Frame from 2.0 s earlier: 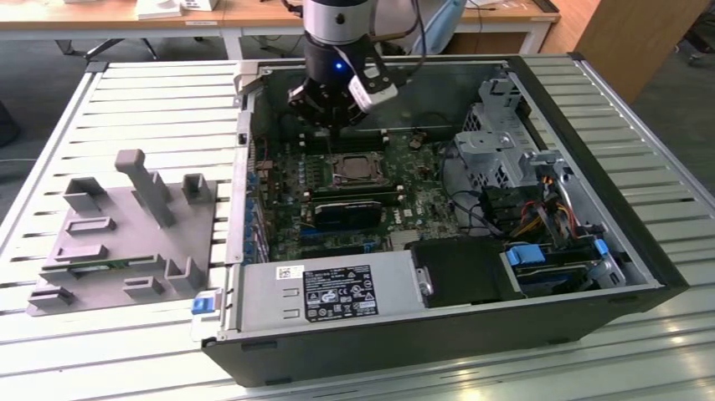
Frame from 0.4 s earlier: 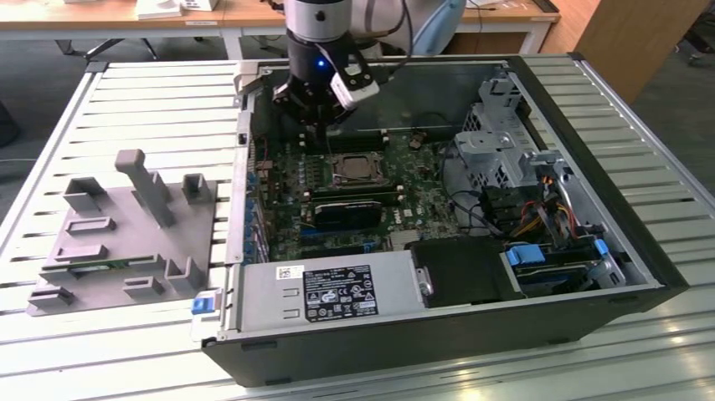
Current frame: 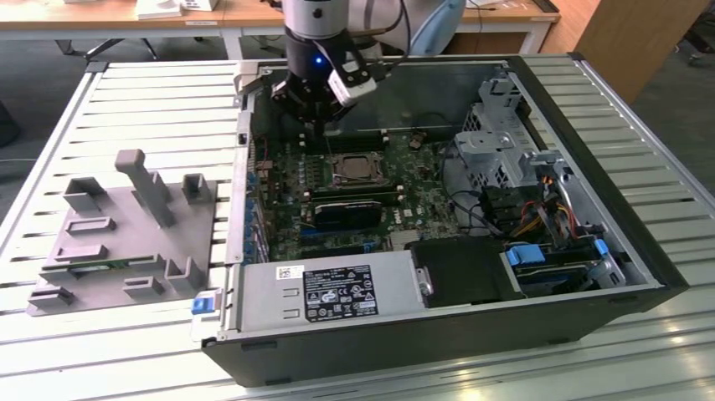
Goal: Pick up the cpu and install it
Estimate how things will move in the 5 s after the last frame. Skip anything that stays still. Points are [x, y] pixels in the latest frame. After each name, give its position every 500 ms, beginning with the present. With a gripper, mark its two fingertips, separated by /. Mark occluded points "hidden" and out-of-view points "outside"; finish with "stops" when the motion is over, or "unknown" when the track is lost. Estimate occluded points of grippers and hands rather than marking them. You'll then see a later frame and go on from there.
metal CPU socket lever: [327, 141] [327, 141] [326, 141] [326, 141] [327, 141] [328, 141] [328, 141] [332, 141] [340, 142] [352, 145] [352, 145]
gripper: [319, 148]/[319, 148] [317, 145]/[316, 145] [317, 144]/[317, 144] [318, 144]/[318, 144] [319, 143]/[318, 143] [320, 143]/[320, 143] [322, 142]/[322, 142] [327, 142]/[327, 142] [333, 142]/[333, 142] stops

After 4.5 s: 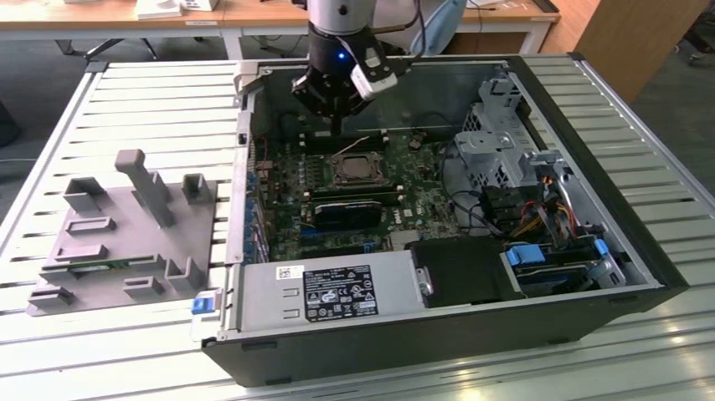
gripper: [335, 141]/[335, 141] [335, 138]/[334, 138] [335, 141]/[335, 141] [340, 143]/[340, 143] [342, 146]/[342, 146] [343, 148]/[343, 148] [345, 149]/[344, 149] [348, 149]/[347, 150] stops

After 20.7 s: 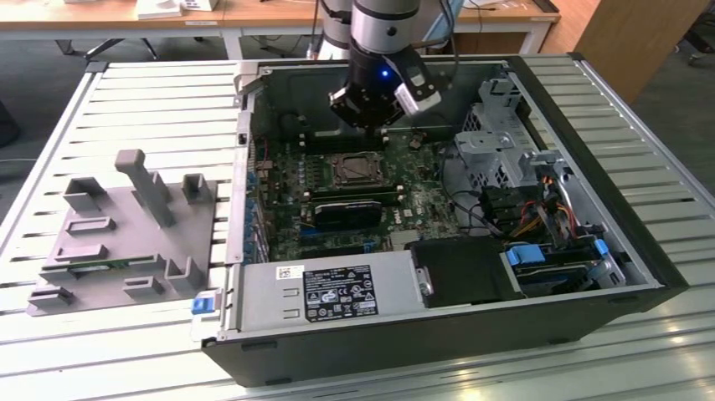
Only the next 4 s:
gripper: [367, 150]/[367, 150] [369, 157]/[368, 157] [370, 162]/[369, 162] [369, 165]/[368, 165] [370, 171]/[370, 171] [370, 177]/[369, 177] [357, 180]/[357, 180] stops

